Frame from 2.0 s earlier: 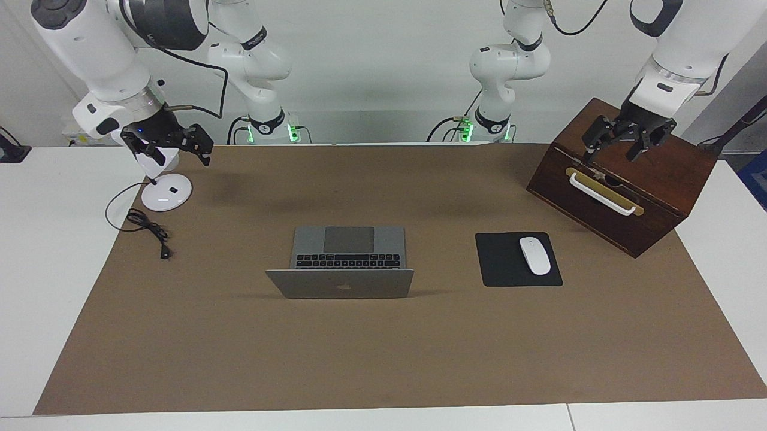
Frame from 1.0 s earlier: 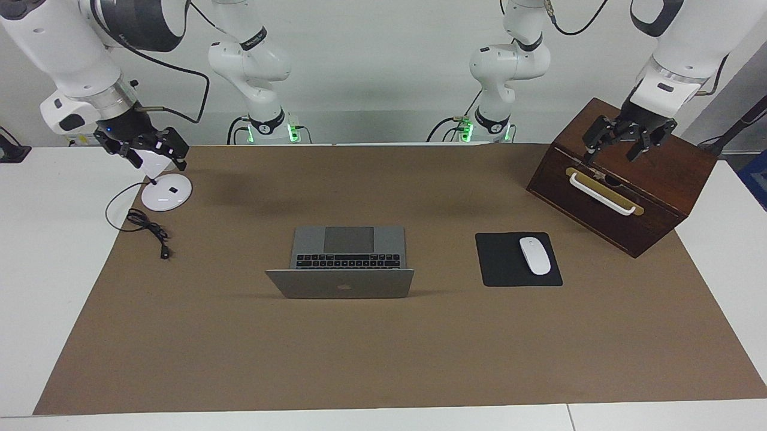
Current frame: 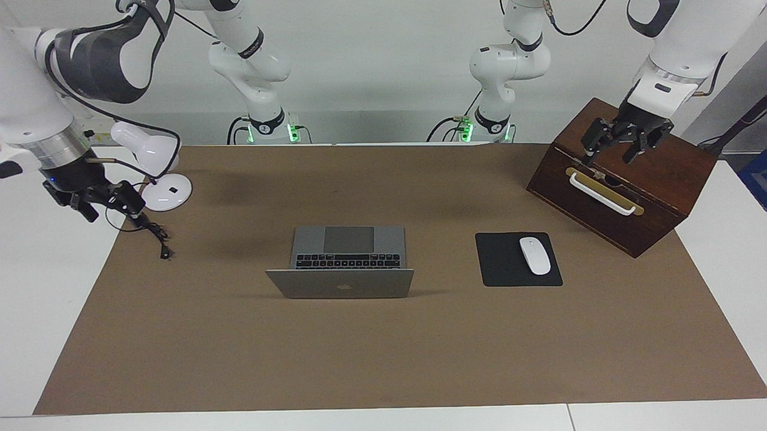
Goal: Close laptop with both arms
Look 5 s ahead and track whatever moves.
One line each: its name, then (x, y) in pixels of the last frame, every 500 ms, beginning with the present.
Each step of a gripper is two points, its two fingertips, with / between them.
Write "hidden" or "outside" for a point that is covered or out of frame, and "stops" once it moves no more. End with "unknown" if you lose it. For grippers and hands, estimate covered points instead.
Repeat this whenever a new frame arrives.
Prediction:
robot's left gripper: (589, 161)/(627, 159) (606, 171)/(609, 171) (576, 181)/(576, 181) (520, 195)/(520, 195) (467, 191)/(468, 191) (431, 195)/(431, 195) (408, 217)/(408, 217) (403, 232)/(404, 232) (399, 237)/(399, 237) stops
robot's right gripper: (96, 218)/(138, 224) (83, 253)/(123, 258) (128, 309)/(134, 309) (182, 317)/(182, 317) (217, 319)/(218, 319) (280, 308)/(280, 308) (313, 300)/(313, 300) (329, 298)/(329, 298) (326, 298)/(326, 298) (327, 297)/(327, 297) (338, 272)/(339, 272)

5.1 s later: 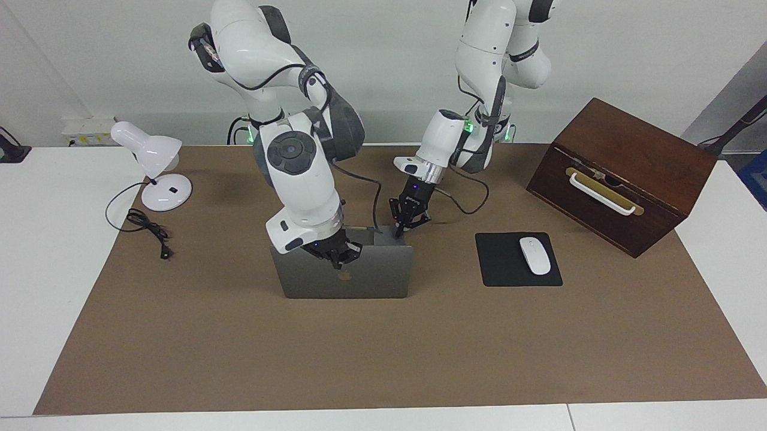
robot's left gripper: (398, 238)/(398, 238) (399, 237)/(399, 238) (399, 237)/(399, 237) (399, 237)/(399, 237) (399, 237)/(399, 237) (399, 237)/(399, 237) (400, 237)/(400, 237) (400, 237)/(400, 237) (400, 237)/(400, 237) (400, 237)/(400, 237) (413, 230)/(413, 230)
robot's right gripper: (338, 268)/(338, 268) (332, 245)/(332, 245) (335, 240)/(335, 240) (335, 241)/(336, 241) (337, 242)/(337, 242) (339, 243)/(340, 243) (339, 244)/(340, 244) (339, 244)/(340, 244) (336, 243)/(336, 243) (290, 244)/(298, 246) (210, 223)/(238, 226)

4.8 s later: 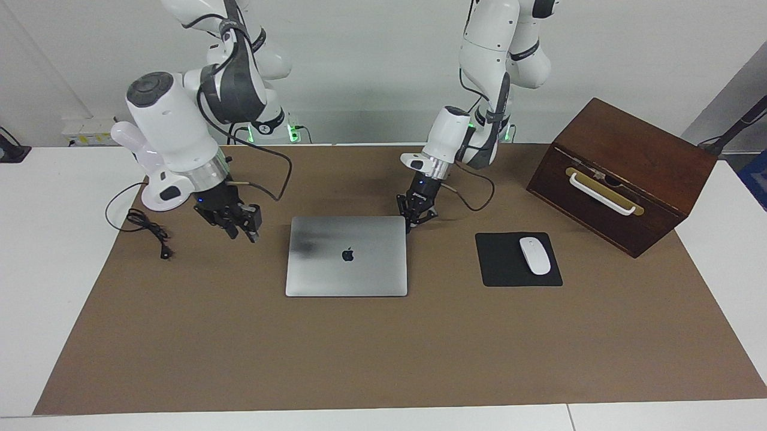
robot's left gripper: (407, 233)/(407, 234) (433, 209)/(433, 209) (469, 171)/(470, 172) (503, 158)/(512, 161) (545, 150)/(583, 157) (584, 146)/(626, 151) (591, 148)/(631, 150) (589, 152)/(626, 150) (591, 155)/(628, 151) stops
robot's right gripper: (233, 235)/(251, 238) (191, 189)/(230, 192) (188, 157)/(229, 161) (176, 161)/(220, 163) (136, 164)/(184, 165) (125, 166)/(174, 167) (123, 166)/(172, 167) (130, 172)/(178, 173) (146, 176)/(190, 176) stops

